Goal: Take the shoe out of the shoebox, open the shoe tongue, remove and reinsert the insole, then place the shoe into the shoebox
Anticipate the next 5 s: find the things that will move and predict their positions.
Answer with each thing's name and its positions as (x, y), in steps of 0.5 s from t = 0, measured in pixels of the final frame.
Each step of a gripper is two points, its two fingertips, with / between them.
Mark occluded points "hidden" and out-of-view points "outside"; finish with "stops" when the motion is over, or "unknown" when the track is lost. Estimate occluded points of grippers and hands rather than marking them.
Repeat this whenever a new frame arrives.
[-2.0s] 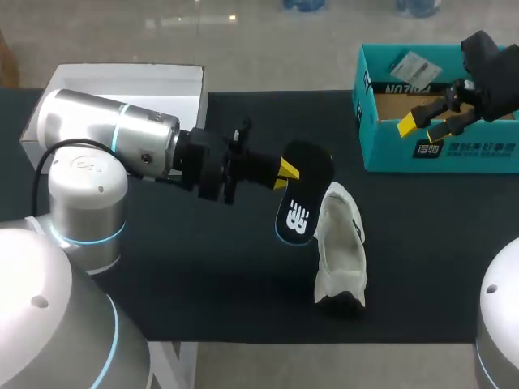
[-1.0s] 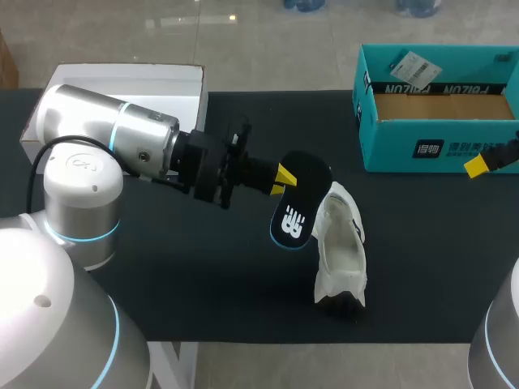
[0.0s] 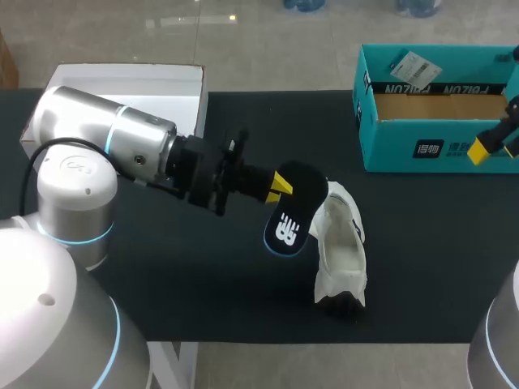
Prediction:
black insole with white logo: (296, 208) (295, 212) (295, 215) (295, 229) (312, 267) (323, 272) (333, 265) (336, 254) (338, 252) (339, 252) (337, 248)
robot's left gripper: (291, 194)/(291, 195) (289, 194)/(289, 195) (289, 194)/(289, 195) (291, 215)/(291, 215) (310, 255)/(310, 255) (320, 262)/(320, 263) (330, 256)/(330, 257) (331, 249)/(330, 250) (335, 243)/(329, 250) (336, 248)/(329, 256) (332, 244)/(331, 244)

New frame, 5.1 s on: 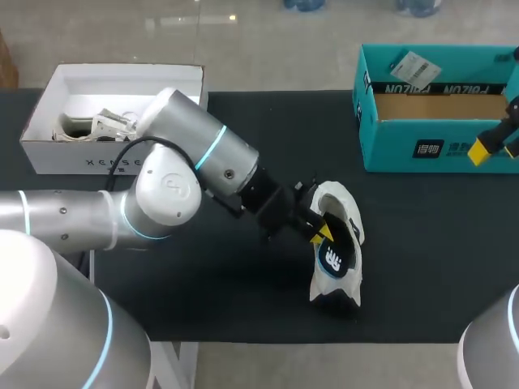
robot's left gripper: (331, 242)/(331, 242) (335, 239)/(328, 247) (339, 246)/(331, 254) (335, 250)/(335, 250) (334, 249)/(334, 249) (346, 237)/(329, 256) (347, 252)/(339, 261) (338, 248)/(337, 249) (335, 256)/(334, 257) (351, 233)/(329, 253) (351, 236)/(323, 262)

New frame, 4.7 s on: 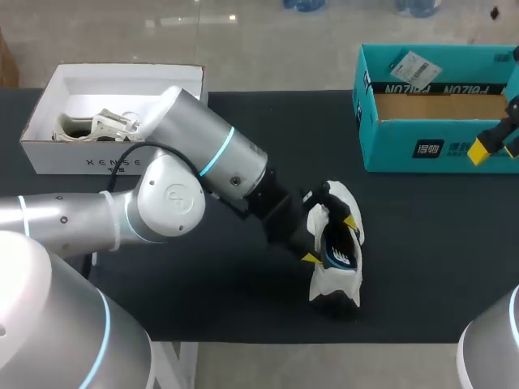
robot's left gripper: (354, 231)/(324, 259) (346, 242)/(327, 259) (336, 255)/(336, 255) (332, 257)/(332, 257) (342, 243)/(324, 256) (352, 239)/(312, 255) (358, 239)/(316, 253) (366, 247)/(321, 256) (357, 249)/(338, 252) (335, 259)/(335, 259) (334, 275)/(334, 275)
robot's right gripper: (473, 163)/(507, 157) (473, 163)/(507, 157) (473, 163)/(507, 157) (473, 163)/(507, 157) (473, 163)/(507, 157) (473, 163)/(507, 157) (513, 157)/outside outside stops

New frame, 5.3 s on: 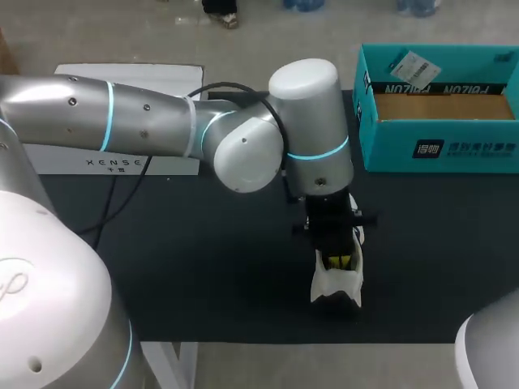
robot's left gripper: (343, 265)/(343, 265) (338, 276)/(338, 276) (346, 237)/(346, 237) (343, 230)/(343, 230) (344, 232)/(329, 233) (353, 231)/(323, 233) (363, 211)/(321, 215) (359, 165)/(324, 170) (338, 185)/(335, 185) (330, 205)/(330, 205) (337, 198)/(337, 198)

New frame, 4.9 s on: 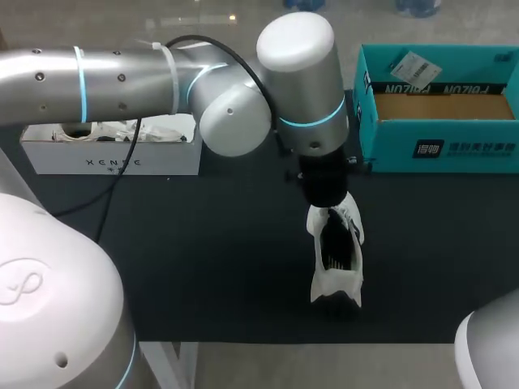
robot's left gripper: (336, 204)/(336, 204) (320, 188)/(320, 188) (325, 210)/(325, 210) (329, 209)/(329, 209) (328, 206)/(328, 206) (328, 211)/(328, 211) (324, 202)/(311, 206) (334, 197)/(293, 211) (318, 219)/(287, 245) (308, 241)/(295, 277) (328, 251)/(317, 288)

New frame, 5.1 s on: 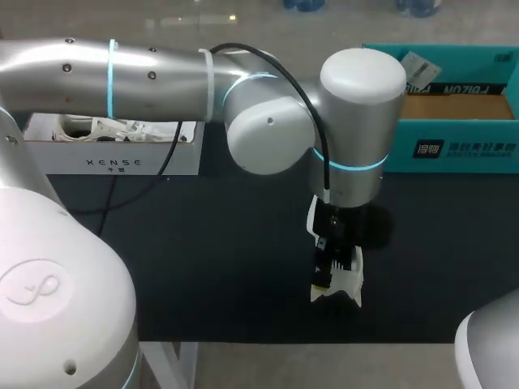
black insole with white logo: (337, 238) (337, 238) (337, 238) (336, 238) (335, 216) (334, 178) (333, 154) (321, 135) (297, 111) (247, 72) hidden
white sneaker with black heel: (337, 247) (337, 247) (337, 247) (336, 247) (335, 223) (335, 184) (334, 158) (322, 139) (298, 114) (236, 74) (193, 66)
robot's left gripper: (331, 251)/(322, 288) (342, 267)/(336, 305) (339, 272)/(336, 302) (339, 286)/(339, 289) (339, 277)/(339, 280) (339, 225)/(338, 228) (338, 198)/(337, 201) (339, 197)/(338, 200) (304, 152)/(303, 155) (229, 101)/(228, 103) (165, 85)/(164, 87)

